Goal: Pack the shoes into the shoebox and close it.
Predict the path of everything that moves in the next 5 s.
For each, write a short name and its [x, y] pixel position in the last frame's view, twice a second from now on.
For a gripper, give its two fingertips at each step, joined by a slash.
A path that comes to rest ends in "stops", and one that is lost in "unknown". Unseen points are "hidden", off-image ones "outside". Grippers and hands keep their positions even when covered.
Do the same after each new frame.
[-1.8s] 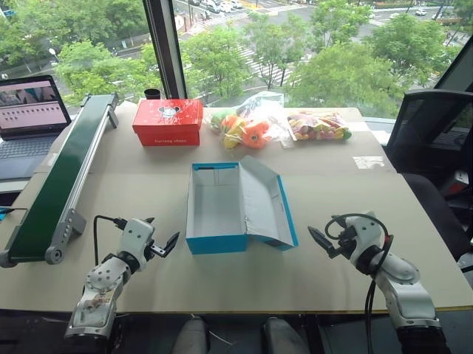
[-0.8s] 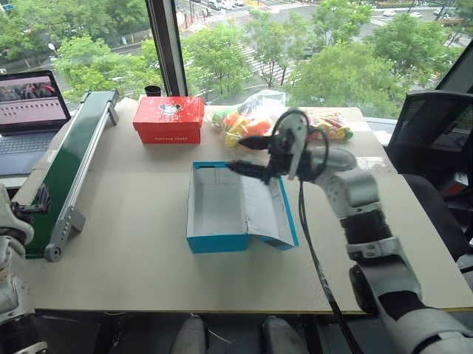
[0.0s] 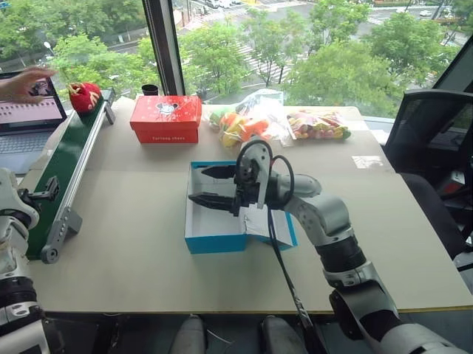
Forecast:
red shoe with yellow laces: [85, 98] [76, 114] [67, 133] [54, 156] [42, 179] [99, 133] [187, 102] [223, 109] [230, 117] [229, 127] [218, 129]
left gripper: [18, 178]/[55, 176] [18, 181]/[56, 181] [18, 183]/[56, 185] [17, 186]/[55, 189] [16, 188]/[54, 193] [87, 141]/[112, 146] [180, 113]/[198, 119] [217, 119]/[233, 125] [225, 125]/[242, 131] [224, 135]/[240, 141] [207, 141]/[234, 149]
right gripper: [188, 196]/[200, 171] [206, 183]/[224, 163] [217, 174]/[238, 158] [217, 171]/[238, 154] [218, 167]/[239, 150] [226, 147]/[246, 138] [237, 121]/[252, 119] [242, 103]/[253, 104] [244, 88]/[252, 93] [249, 110]/[255, 110] [240, 111]/[245, 110]

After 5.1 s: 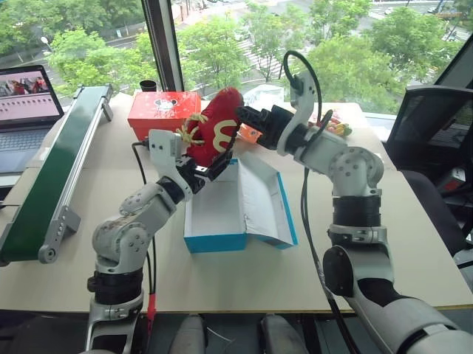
red shoe with yellow laces: [215, 130] [233, 167] [234, 187] [236, 206] stops
red shoe with yellow laces: hidden hidden hidden hidden hidden hidden [80, 87] [76, 101] [68, 119] [57, 140] [42, 166]
left gripper: [203, 142]/[233, 151] [145, 173]/[171, 189] [143, 173]/[171, 188] [142, 173]/[171, 187] [78, 177]/[114, 183] [26, 191]/[63, 192] [6, 182]/[44, 180] [1, 183]/[39, 181] [0, 181]/[35, 179] [1, 172]/[37, 168] [4, 173]/[37, 169]
right gripper: [237, 111]/[242, 109] [243, 145]/[246, 140] [236, 165]/[242, 158] [229, 184]/[238, 175] [225, 182]/[238, 163] [210, 198]/[224, 177] [188, 195]/[204, 173] [184, 184]/[201, 163] [183, 181]/[200, 160] [188, 181]/[206, 160] [190, 181]/[208, 159]

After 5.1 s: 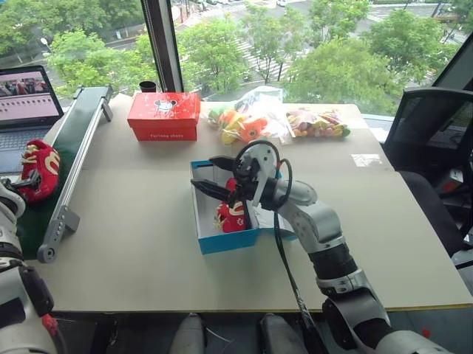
red shoe with yellow laces: [39, 171] [36, 189] [99, 169] [178, 143] [224, 125] [216, 119] [244, 117] [239, 118] [228, 114] [204, 173] [214, 202]
left gripper: [4, 173]/[36, 170] [17, 187]/[47, 190] [82, 168]/[105, 171] [162, 143]/[179, 148] [208, 127]/[222, 132] [199, 124]/[214, 127] [226, 125]/[241, 129] [216, 128]/[233, 132] [176, 144]/[201, 152] [138, 156]/[164, 170] [138, 162]/[166, 174]
right gripper: [191, 181]/[208, 159] [191, 181]/[209, 159] [197, 159]/[214, 144] [207, 130]/[222, 124] [221, 112]/[234, 112] [246, 109]/[256, 109] [235, 116]/[246, 115] [237, 118]/[246, 115] [229, 113]/[239, 111] [206, 170]/[214, 165] [216, 198]/[221, 187]

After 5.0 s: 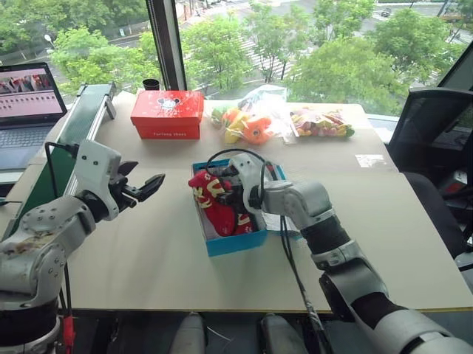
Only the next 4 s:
blue shoebox with hinged lid: [244, 204] [242, 203] [243, 202] [244, 200] [241, 201] [231, 202] [228, 203] stops
left gripper: [138, 162]/[166, 174] [141, 165]/[169, 176] [154, 168]/[176, 184] [169, 173]/[183, 195] [169, 172]/[181, 196] [161, 171]/[175, 195] [162, 176]/[177, 198] [168, 187]/[185, 208] [172, 194]/[190, 212]
right gripper: [216, 198]/[221, 187] [211, 193]/[217, 170] [237, 192]/[248, 182] [273, 214]/[284, 210] [276, 211]/[287, 209] [253, 183]/[264, 180] [247, 170]/[258, 165] [264, 180]/[274, 174] [287, 197]/[300, 187]

